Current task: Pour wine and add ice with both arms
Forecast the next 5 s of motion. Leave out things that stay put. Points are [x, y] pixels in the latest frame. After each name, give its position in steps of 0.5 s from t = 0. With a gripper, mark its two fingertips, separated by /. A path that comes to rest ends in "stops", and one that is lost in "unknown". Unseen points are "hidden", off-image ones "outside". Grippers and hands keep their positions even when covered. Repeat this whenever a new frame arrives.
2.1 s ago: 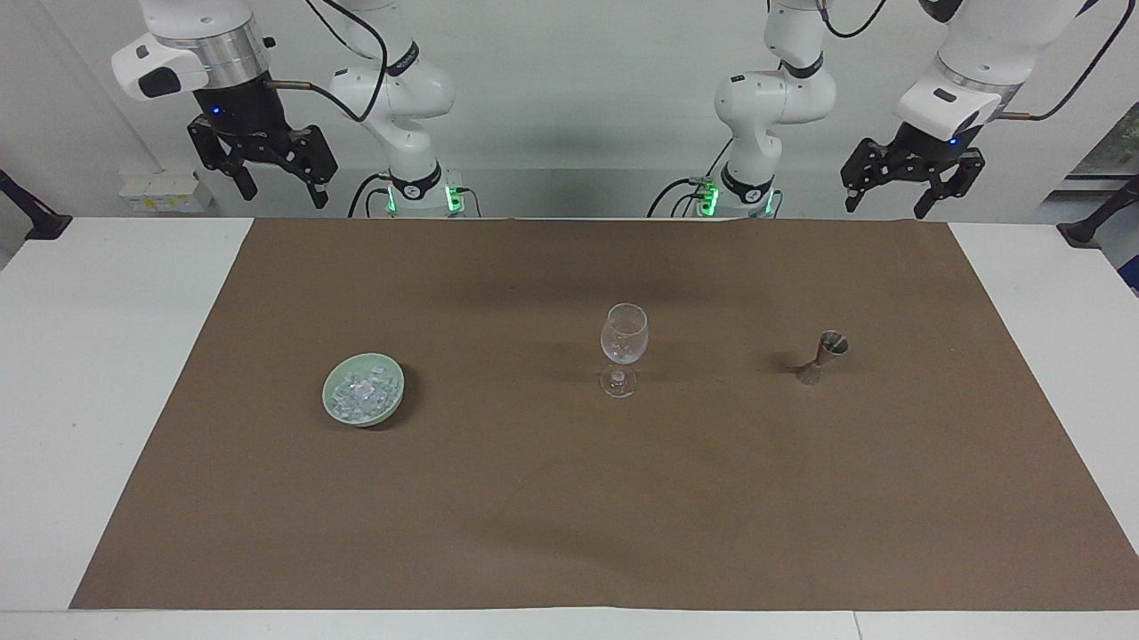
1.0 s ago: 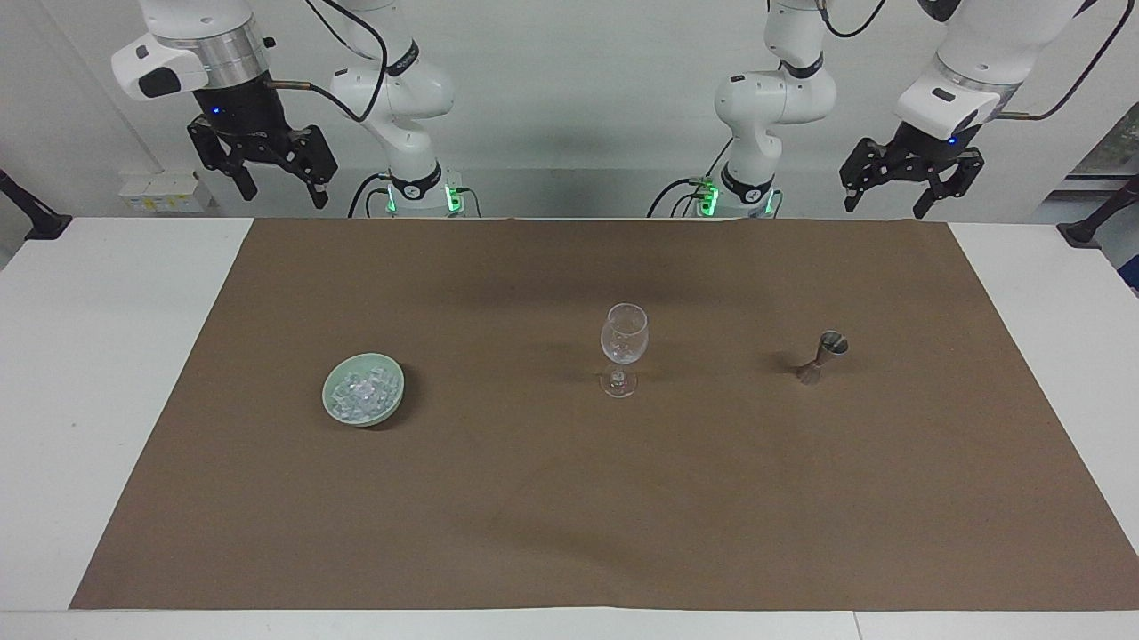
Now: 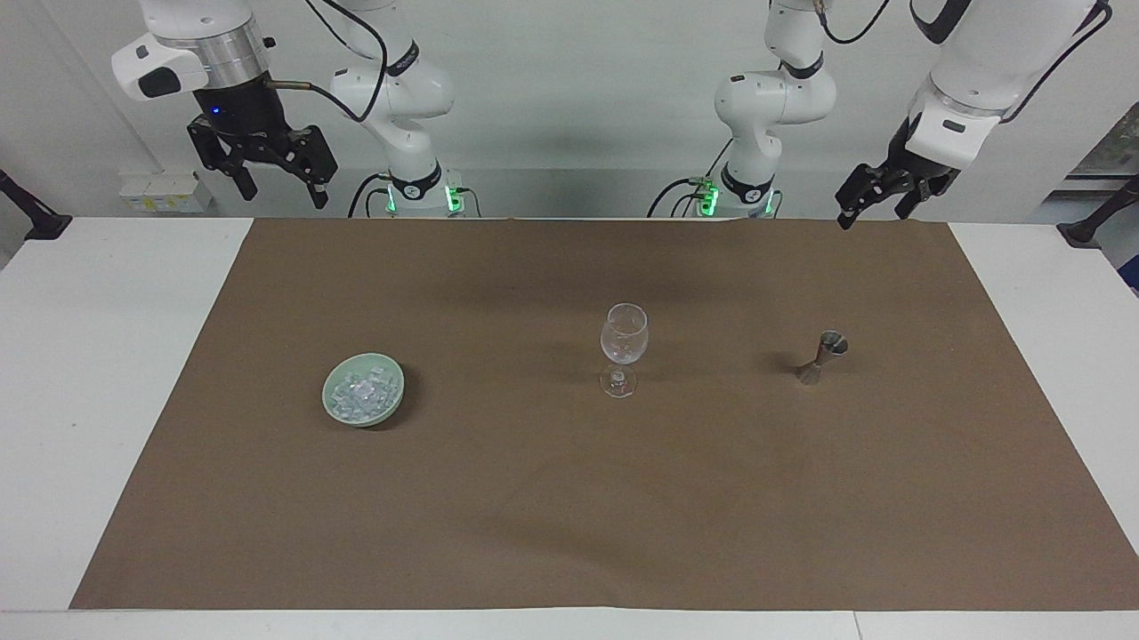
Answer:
robot's left gripper: [846, 224]/[899, 214] [847, 237]/[890, 216] [871, 250]/[889, 222] [872, 253]/[883, 223] [885, 272]/[888, 239] [893, 308]/[887, 270] [894, 336]/[884, 295] [900, 360]/[883, 316] [897, 370]/[877, 326] [880, 376]/[862, 331] [876, 374]/[859, 329]

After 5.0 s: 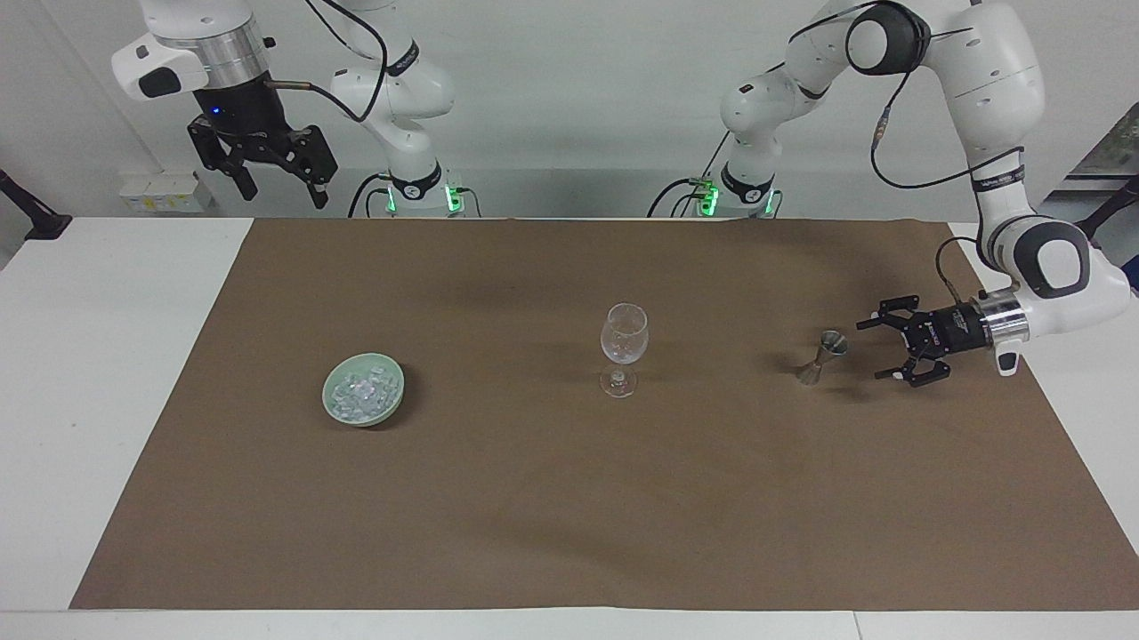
robot's left gripper: [876, 375]/[859, 329] [877, 375]/[859, 330] [871, 372]/[855, 328] [851, 378]/[834, 335] [834, 381]/[817, 338] [833, 380]/[816, 338] [825, 381]/[809, 340] [824, 379]/[809, 342] [818, 373]/[808, 349] [816, 371]/[809, 353] [815, 369]/[811, 359]

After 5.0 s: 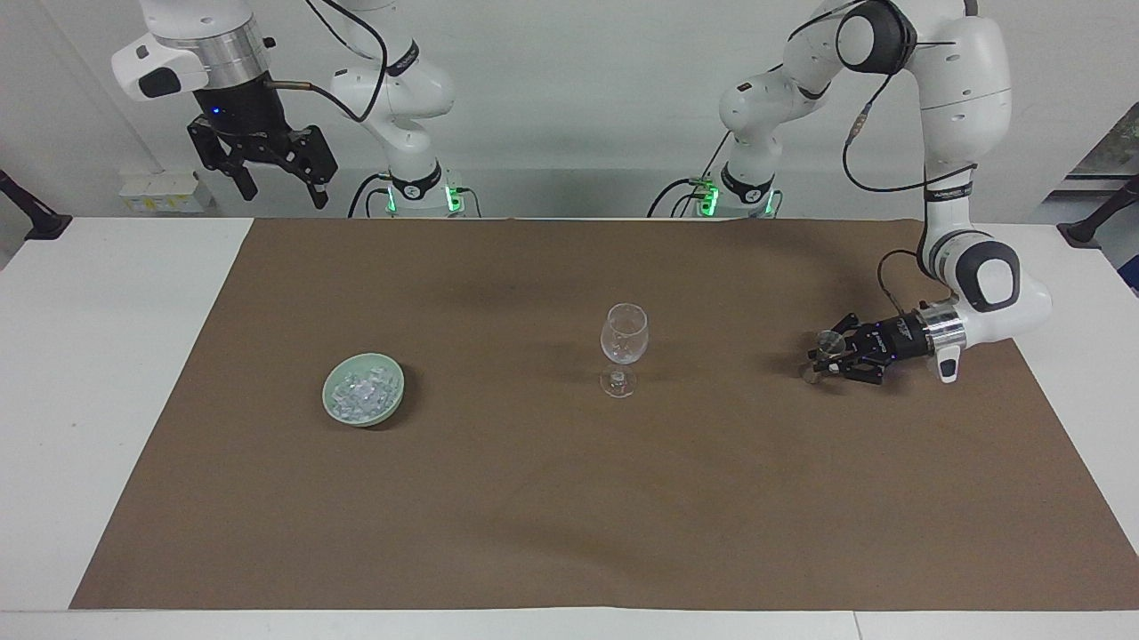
metal jigger: [822, 357] [820, 356] [821, 354] [823, 348] [823, 338] [811, 321] [794, 312] [769, 303] [735, 305] [719, 300] [697, 293]
robot's left gripper: [815, 369]/[811, 358] [815, 369]/[811, 359] [815, 369]/[811, 359] [816, 360]/[812, 350] [821, 352]/[816, 342] [802, 335]/[798, 323] [783, 319]/[779, 308] [757, 318]/[753, 307] [730, 322]/[726, 311] [707, 311]/[703, 300] [686, 309]/[681, 297]

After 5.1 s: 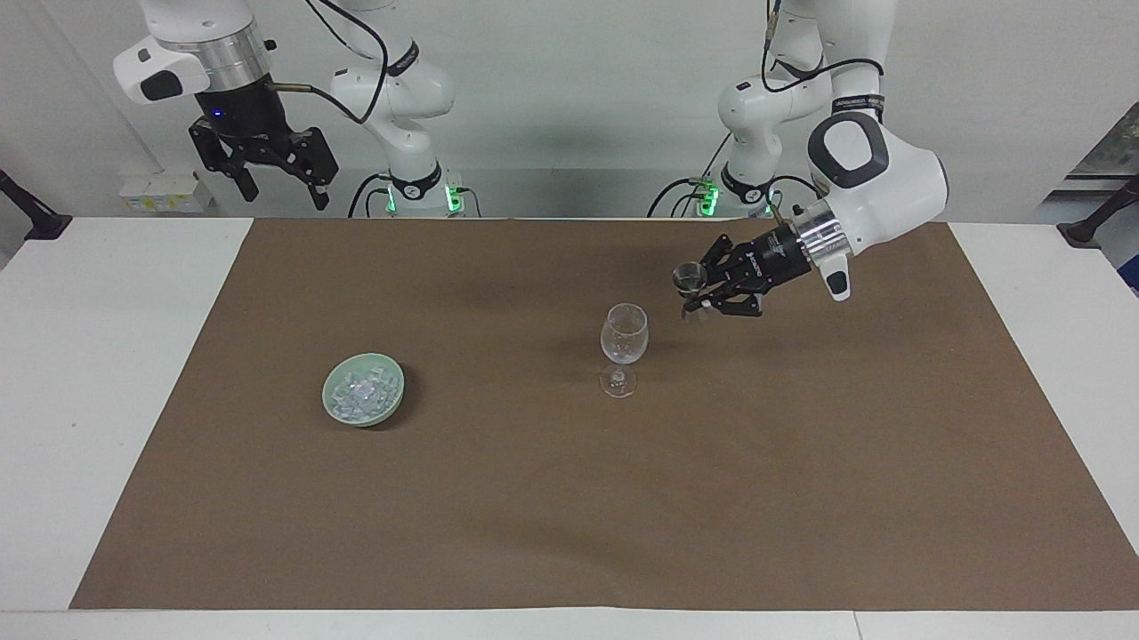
metal jigger: [692, 292] [678, 293] [675, 297] [673, 299] [670, 299] [669, 299] [667, 304] stops

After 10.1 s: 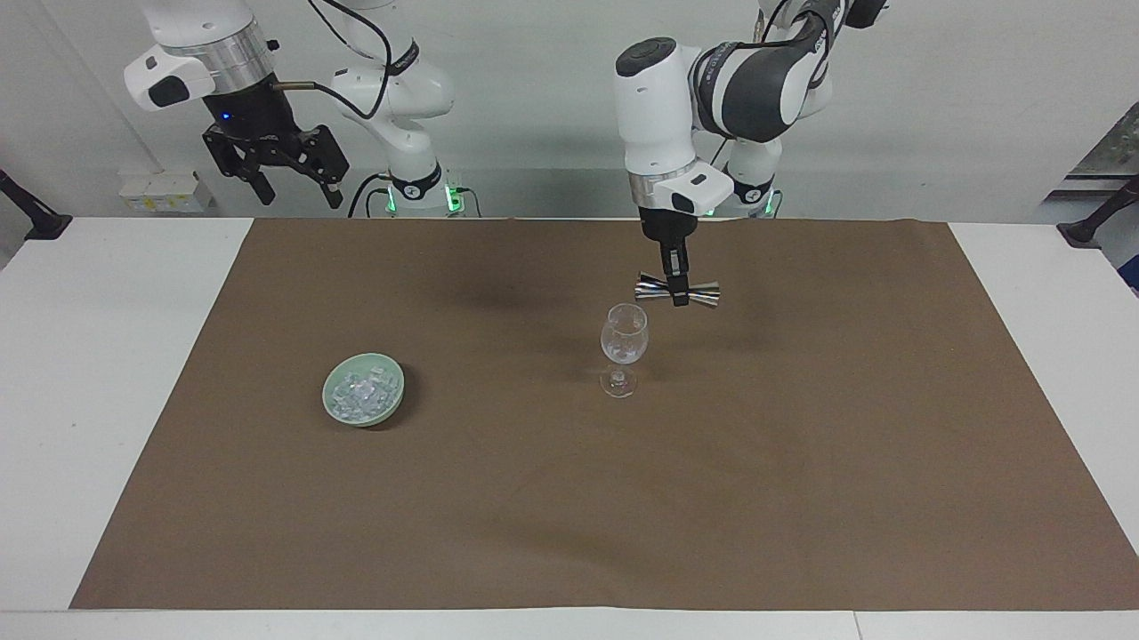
metal jigger: [678, 290] [676, 292] [664, 300] [667, 299] [691, 299] [729, 300] [780, 299] [816, 294] [843, 296] [844, 314] [844, 325]
robot's left gripper: [681, 305]/[680, 297] [680, 308]/[678, 299] [669, 313]/[667, 305] [670, 313]/[669, 303] [690, 312]/[690, 301] [728, 316]/[727, 305] [777, 314]/[775, 303] [824, 307]/[822, 296] [844, 314]/[841, 304] [843, 326]/[840, 315] [832, 340]/[829, 329]
robot's right gripper: [272, 200]/[335, 203] [270, 200]/[333, 204] [269, 200]/[331, 204] [267, 199]/[330, 204] [266, 203]/[328, 208] [271, 230]/[332, 236] [287, 288]/[345, 294] [300, 344]/[358, 351] [320, 367]/[374, 372] [332, 374]/[383, 379] [341, 388]/[390, 392]

